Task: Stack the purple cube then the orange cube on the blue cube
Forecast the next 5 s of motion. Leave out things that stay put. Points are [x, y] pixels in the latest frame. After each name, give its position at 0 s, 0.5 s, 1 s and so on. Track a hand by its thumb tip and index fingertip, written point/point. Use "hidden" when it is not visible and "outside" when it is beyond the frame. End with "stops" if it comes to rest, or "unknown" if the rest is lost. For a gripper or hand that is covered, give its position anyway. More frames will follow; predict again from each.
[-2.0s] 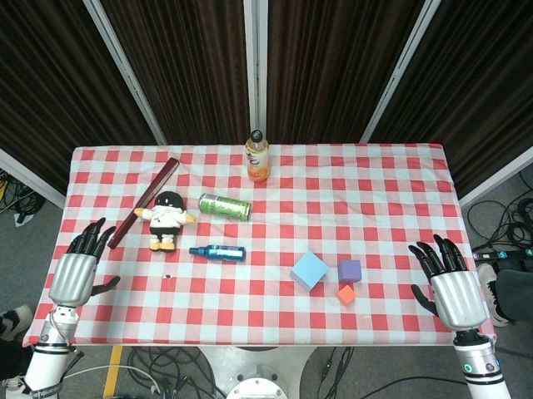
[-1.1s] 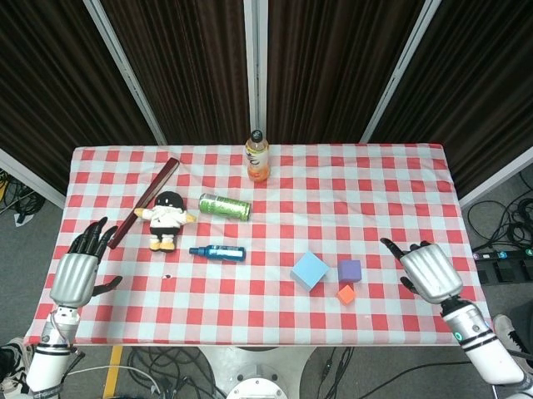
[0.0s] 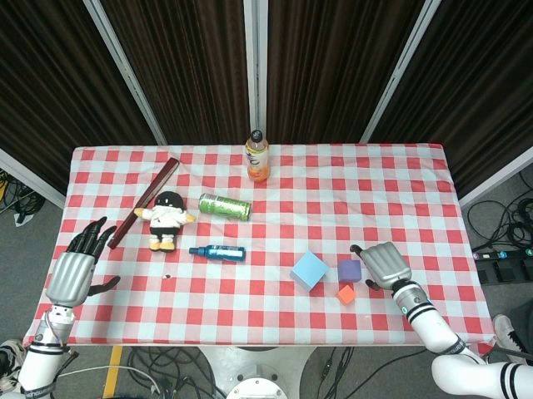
purple cube: [350, 271] [350, 271] [350, 271] [350, 271] [350, 271] [351, 265] [341, 251] [323, 252] [314, 265] stops
left robot hand: [118, 278]/[115, 227] [116, 276]/[111, 224] [115, 276]/[109, 224] [114, 276]/[108, 224] [113, 277]/[108, 226] [112, 278]/[107, 226] [112, 278]/[107, 227] [109, 276]/[104, 226] [108, 275]/[102, 225] [105, 274]/[98, 224] [103, 274]/[97, 224]
right robot hand: [366, 282]/[351, 249] [362, 286]/[347, 251] [359, 285]/[346, 252] [358, 284]/[346, 255] [358, 282]/[348, 257] [359, 277]/[350, 253] [353, 262]/[338, 238] [337, 259]/[316, 240] [329, 270]/[306, 253] [327, 265]/[303, 251] [327, 266]/[303, 252]

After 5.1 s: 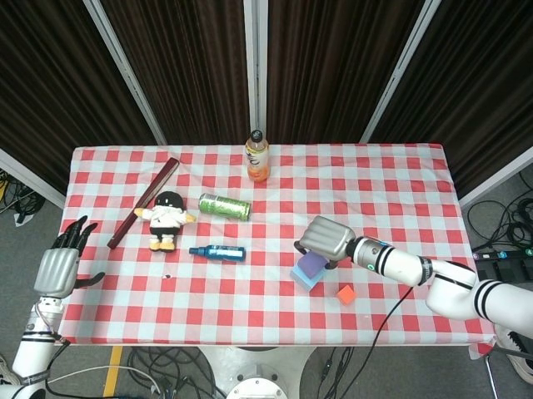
right robot hand: [326, 266]/[303, 253] [326, 265]/[302, 254] [326, 267]/[303, 254] [328, 267]/[304, 256] [330, 267]/[291, 245] [345, 266]/[311, 241] [373, 286]/[356, 269] [369, 301]/[352, 284] [363, 301]/[345, 284] [355, 298]/[337, 280] [355, 301]/[337, 284]

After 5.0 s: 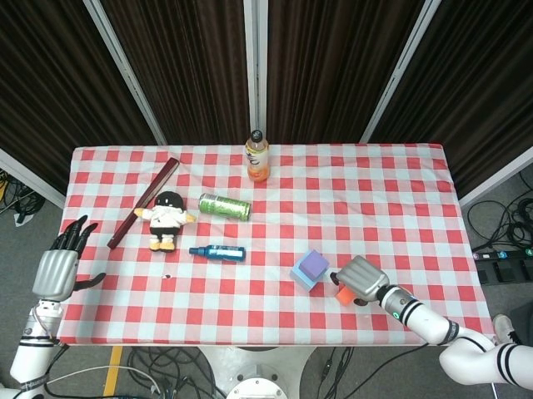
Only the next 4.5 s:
orange cube: [346, 295] [346, 295] [348, 291] [344, 271] [326, 256] [318, 257] stops
right robot hand: [355, 301]/[337, 284] [354, 303]/[338, 288] [356, 297]/[343, 284] [351, 278]/[338, 263] [334, 262]/[319, 249] [327, 262]/[312, 249] [326, 266]/[311, 253] [326, 264]/[311, 252] [325, 266]/[311, 253] [322, 264]/[300, 247]

